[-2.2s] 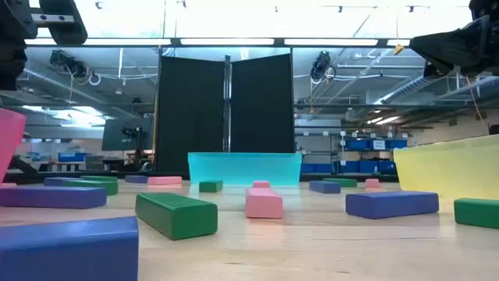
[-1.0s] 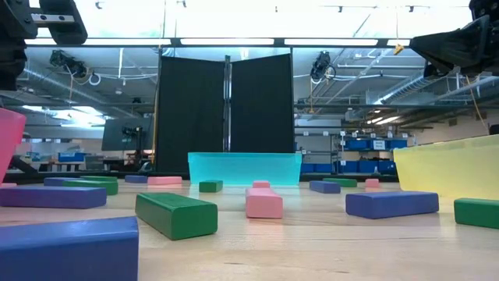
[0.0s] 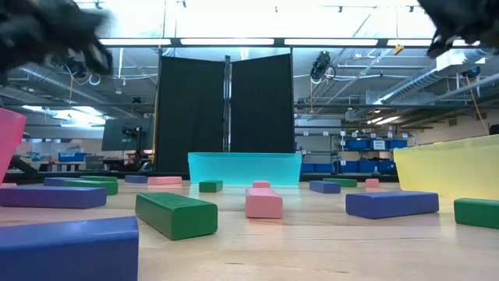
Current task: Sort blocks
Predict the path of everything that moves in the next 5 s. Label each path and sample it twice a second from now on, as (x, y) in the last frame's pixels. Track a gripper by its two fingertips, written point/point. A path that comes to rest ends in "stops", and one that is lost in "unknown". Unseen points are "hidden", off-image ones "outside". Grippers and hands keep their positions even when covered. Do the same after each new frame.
pink block: (5, 187) (5, 187) (5, 187) (5, 187) (5, 187) (5, 187) (7, 186) (16, 171) (37, 111) hidden hidden
robot's left gripper: (123, 24)/(121, 22) (147, 62)/(147, 60) (154, 48)/(153, 46) (110, 98)/(109, 97) outside outside outside outside (24, 76)/(8, 67) outside outside
robot's right gripper: outside outside outside outside outside outside outside outside outside outside (317, 55)/(320, 60)

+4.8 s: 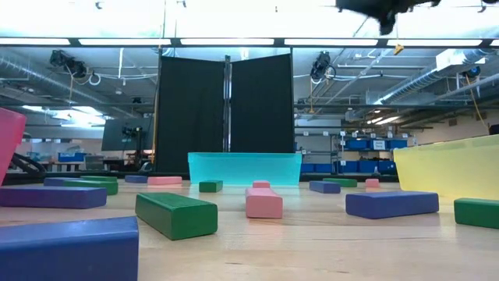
green block: (340, 183) (340, 183) (340, 183) (340, 183) (330, 167) (310, 127) (276, 116) hidden hidden hidden hidden
robot's left gripper: outside outside outside outside (121, 14)/outside (115, 62)/(128, 55) (151, 99)/(161, 96) (139, 121)/(137, 123) (73, 149)/(44, 157) (85, 162)/(60, 170) (75, 176)/(48, 184)
robot's right gripper: (330, 7)/(330, 11) (319, 113)/(331, 116) (326, 162)/(342, 162) (332, 188)/(348, 185) (339, 187)/(346, 186) (316, 138)/(323, 139) (266, 113)/(273, 114) (259, 116)/(276, 122) (284, 46)/(291, 62) outside/(308, 21) outside/(313, 9)

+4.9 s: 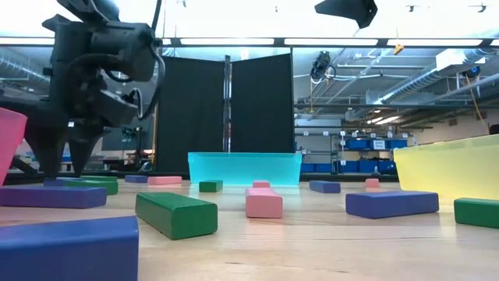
blue block: (63, 183) (58, 180) (30, 180) (134, 139) (271, 102) (417, 67) (487, 106) hidden hidden hidden hidden
robot's left gripper: (77, 172)/(51, 179) (69, 187)/(47, 195) (64, 191)/(58, 193) (150, 138)/(147, 139) (303, 26)/(306, 21) (413, 42)/(420, 35) (477, 76)/(497, 59) (438, 71)/(459, 50) (286, 32)/(293, 20) (199, 24)/(203, 12) outside
robot's right gripper: outside/(313, 11) outside/(313, 8) outside/(314, 6) outside outside outside outside outside (339, 5)/(354, 18) (322, 95)/(338, 103) (267, 108)/(284, 121)

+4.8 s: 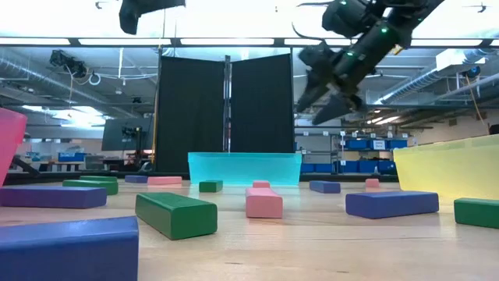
pink block: (261, 186) (262, 186) (262, 186) (260, 181) (249, 156) (167, 65) hidden hidden hidden hidden hidden
robot's left gripper: (186, 1)/outside outside outside outside outside outside outside outside (149, 7)/outside (153, 90)/(159, 83) (205, 133)/(218, 129)
robot's right gripper: (294, 113)/(310, 125) (237, 117)/(259, 128) (240, 166)/(270, 170) (245, 196)/(272, 195) (254, 189)/(265, 189) (139, 45)/(151, 59) outside outside outside/(65, 19) (267, 24)/(282, 43) (322, 12)/(332, 30)

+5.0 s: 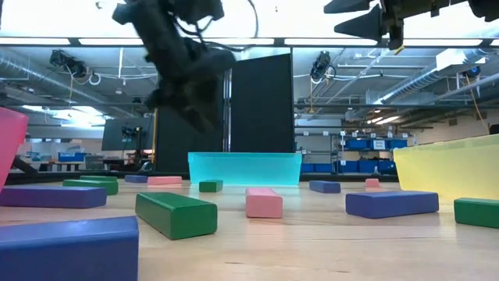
green block: (211, 187) (211, 187) (212, 186) (227, 167) (246, 138) hidden hidden hidden hidden hidden hidden
pink block: (372, 183) (372, 183) (372, 183) (372, 183) (372, 183) (372, 183) (372, 183) (372, 183) (372, 183) (370, 181) (348, 160)
robot's left gripper: (205, 133)/(218, 129) (200, 164)/(234, 161) (199, 193)/(228, 196) (215, 191)/(224, 192) (255, 120)/(263, 118) (240, 137)/(249, 135) (239, 116)/(260, 108) (222, 77)/(241, 69) (193, 42)/(210, 35) (161, 38)/(175, 24) (155, 40)/(168, 22)
robot's right gripper: (322, 12)/(332, 30) (323, 7)/(333, 26) (323, 6)/(333, 25) (323, 4)/(333, 22) (337, 31)/(354, 41) (319, 53)/(334, 64) (337, 119)/(354, 124) (348, 154)/(367, 156) (352, 179)/(383, 178) (360, 188)/(374, 188) (345, 166)/(354, 166)

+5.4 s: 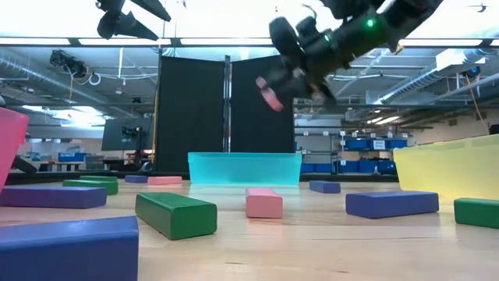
pink block: (269, 94) (128, 21) hidden hidden hidden hidden hidden hidden hidden hidden hidden
robot's left gripper: (159, 39)/(171, 21) (164, 28)/(172, 2) (160, 24)/outside (156, 33)/(164, 10) (155, 64)/(166, 56) (152, 104)/(162, 102) (144, 127)/(141, 129) (146, 152)/(132, 154) (142, 164)/(127, 166) (136, 147)/(145, 149) (132, 147)/(154, 150)
robot's right gripper: (260, 91)/(267, 98) (121, 4)/(134, 22) outside outside outside outside outside/(252, 10) outside/(296, 3) outside outside outside

